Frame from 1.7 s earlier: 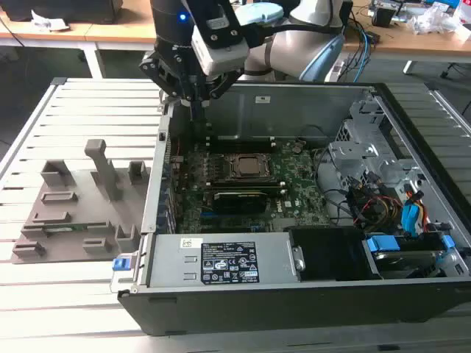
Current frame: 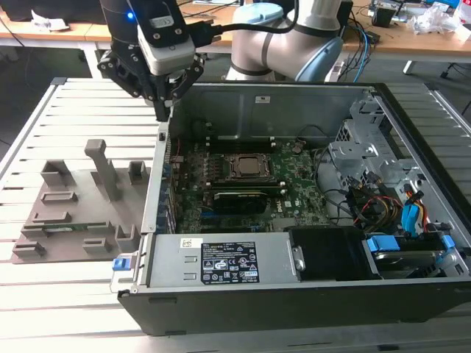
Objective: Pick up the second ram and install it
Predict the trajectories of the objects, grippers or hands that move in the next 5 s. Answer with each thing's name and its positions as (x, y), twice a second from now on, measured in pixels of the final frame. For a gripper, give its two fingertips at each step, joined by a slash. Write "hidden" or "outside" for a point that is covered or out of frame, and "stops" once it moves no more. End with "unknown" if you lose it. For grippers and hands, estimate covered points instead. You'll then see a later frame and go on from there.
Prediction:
gripper: (165, 130)/(164, 130) (155, 130)/(154, 130) (145, 130)/(144, 130) (135, 131)/(134, 131) (131, 131)/(130, 131) (128, 131)/(128, 131) (123, 131)/(123, 131) (116, 131)/(115, 131) (105, 131)/(105, 131) (94, 132)/(94, 132) (83, 132)/(82, 132)

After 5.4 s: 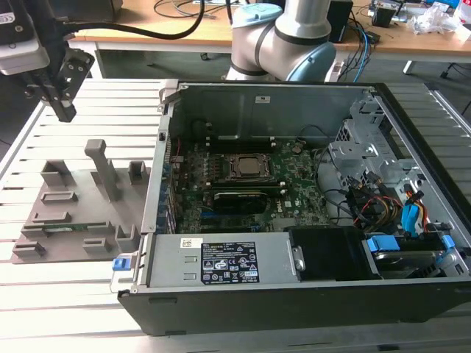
gripper: (73, 132)/(73, 132) (68, 137)/(68, 137) (60, 147)/(60, 147) (57, 148)/(56, 148) (56, 148)/(56, 148) (56, 148)/(56, 148) (55, 147)/(55, 147) (55, 148)/(54, 148) (53, 150)/(53, 150) stops

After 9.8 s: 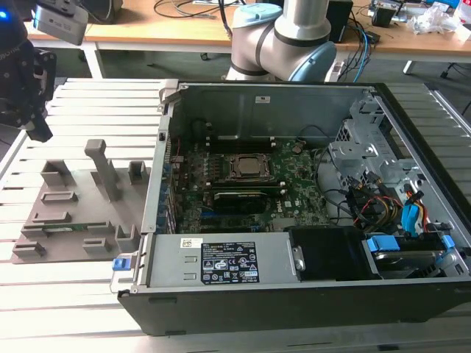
gripper: (50, 153)/(50, 153) (50, 153)/(50, 153) (48, 153)/(48, 153) (46, 150)/(46, 150) (48, 147)/(44, 154) (49, 145)/(43, 156) (49, 148)/(44, 159) (51, 152)/(46, 164) (53, 156)/(48, 167) (54, 159)/(49, 171) (55, 166)/(50, 177)

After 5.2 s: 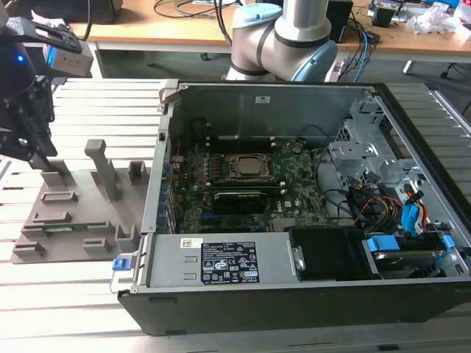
gripper: (55, 168)/(50, 179) (56, 173)/(51, 185) (57, 180)/(52, 192) (59, 186)/(54, 197) (62, 193)/(58, 204) (64, 199)/(60, 210) (66, 204)/(62, 215) (69, 208)/(65, 219) (70, 213)/(66, 223) (71, 218)/(68, 229) (72, 223)/(69, 234)

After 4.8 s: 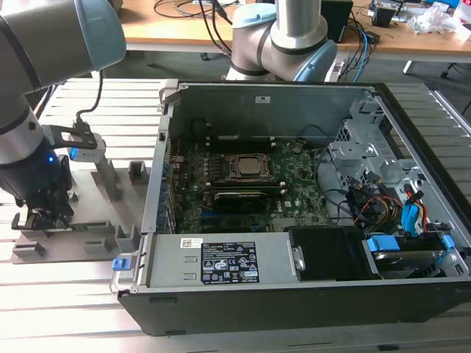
green RAM stick: (66, 228) (66, 228) (66, 228) (66, 228) (66, 229) (66, 229) (64, 227) (62, 224) (59, 219) (55, 213) (51, 207)
gripper: (72, 222)/(68, 233) (74, 226)/(70, 237) (74, 231)/(72, 241) (74, 231)/(72, 241) (73, 235)/(73, 237) (73, 235)/(73, 237) (73, 235)/(73, 237) (70, 230)/(69, 232) (67, 227)/(67, 229) (63, 222)/(63, 224) (58, 215)/(58, 217)

